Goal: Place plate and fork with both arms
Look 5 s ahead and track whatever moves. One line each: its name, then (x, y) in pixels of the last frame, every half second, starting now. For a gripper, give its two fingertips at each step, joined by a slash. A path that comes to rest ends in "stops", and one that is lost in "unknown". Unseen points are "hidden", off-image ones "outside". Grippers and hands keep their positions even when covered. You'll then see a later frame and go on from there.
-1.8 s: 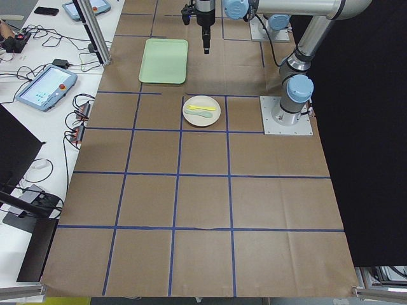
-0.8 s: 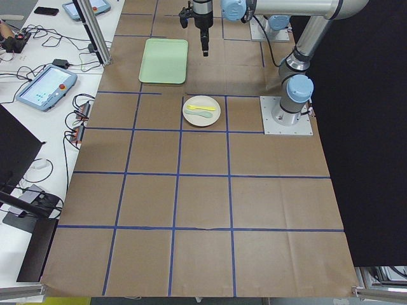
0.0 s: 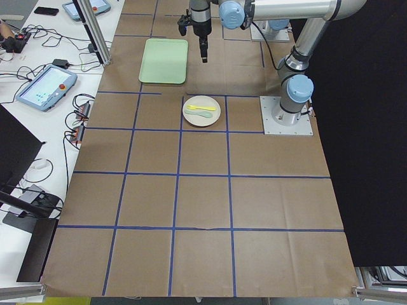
round white plate: (202, 111) (202, 111) (202, 111) (202, 111) (202, 111) (202, 111) (202, 111) (199, 108) (197, 105) (195, 99) (190, 83)
pale green spoon: (199, 114) (199, 114) (199, 114) (199, 114) (199, 114) (199, 114) (199, 114) (197, 111) (195, 109) (193, 102) (188, 86)
right gripper: (205, 62)/(205, 57) (204, 92)/(204, 86) (202, 122)/(202, 116) (201, 130)/(201, 123) (199, 133)/(199, 125) (198, 132)/(198, 125) (198, 130)/(198, 126) (198, 127)/(198, 123) (197, 125)/(197, 121) (195, 119)/(195, 115) (190, 103)/(190, 99)

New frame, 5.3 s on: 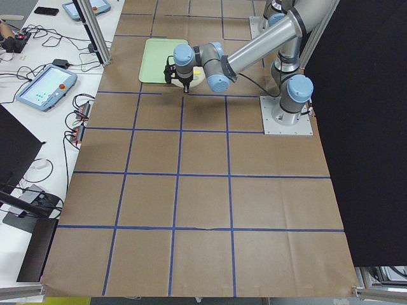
round white plate: (188, 74) (179, 65) (171, 56) (167, 56) (164, 57) (161, 59) stops
yellow fork: (188, 71) hidden hidden hidden hidden hidden hidden (161, 57) stops
pale green spoon: (186, 76) hidden hidden hidden hidden hidden hidden (159, 62) stops
right gripper: (186, 93)/(186, 89) (178, 83)/(178, 80) (170, 73)/(170, 70) (166, 72)/(166, 68) (162, 72)/(162, 68) (159, 72)/(159, 67) (172, 67)/(172, 62) (188, 60)/(188, 55) (198, 56)/(198, 51) (206, 53)/(206, 48) (213, 50)/(213, 45)

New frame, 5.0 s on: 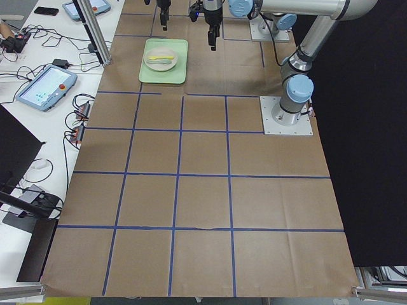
yellow fork: (161, 57) (161, 57) (161, 57) (161, 57) (161, 57) (161, 57) (161, 57) (160, 56) (160, 53) (160, 47) (163, 44)
left gripper: (165, 30)/(165, 27) (161, 41)/(161, 37) (160, 46)/(161, 43) (160, 51)/(161, 48) (160, 55)/(161, 52) (161, 58)/(161, 55) (162, 59)/(162, 57) (161, 58)/(161, 56) (161, 55)/(161, 53) (162, 49)/(162, 47) (164, 45)/(164, 43)
right gripper: (214, 50)/(214, 45) (213, 50)/(213, 45) (212, 52)/(212, 47) (210, 54)/(210, 49) (209, 55)/(209, 50) (208, 53)/(207, 48) stops

